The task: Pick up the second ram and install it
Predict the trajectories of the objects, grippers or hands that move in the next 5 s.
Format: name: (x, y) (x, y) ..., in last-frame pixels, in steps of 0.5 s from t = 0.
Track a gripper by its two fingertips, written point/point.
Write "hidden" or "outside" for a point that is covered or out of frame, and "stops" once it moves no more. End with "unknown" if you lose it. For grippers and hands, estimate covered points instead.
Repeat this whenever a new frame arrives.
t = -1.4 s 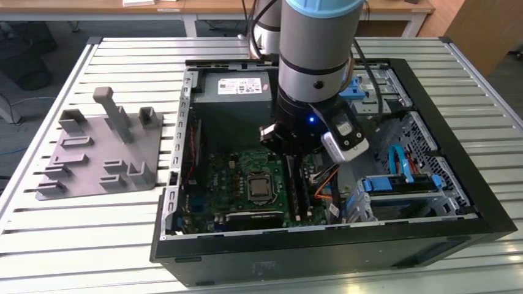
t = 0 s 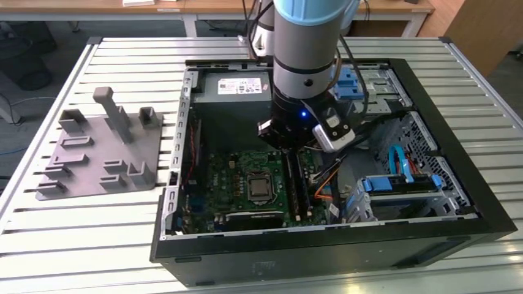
gripper: (292, 158)/(292, 158) (291, 157)/(290, 157) (290, 158)/(290, 158) (290, 158)/(290, 158) (290, 158)/(290, 158) (290, 157)/(290, 157) (291, 155)/(291, 155) (292, 162)/(292, 162) (294, 171)/(293, 171) (294, 176)/(294, 176) (295, 179)/(294, 179)

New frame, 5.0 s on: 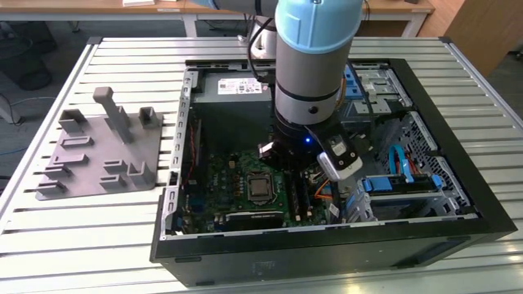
gripper: (295, 179)/(294, 179) (295, 180)/(294, 180) (295, 183)/(294, 183) (295, 184)/(295, 184) (295, 186)/(295, 186) (295, 187)/(295, 187) (295, 185)/(295, 185) (296, 181)/(296, 181) (295, 174)/(295, 174) (294, 170)/(294, 170) (295, 164)/(295, 164)

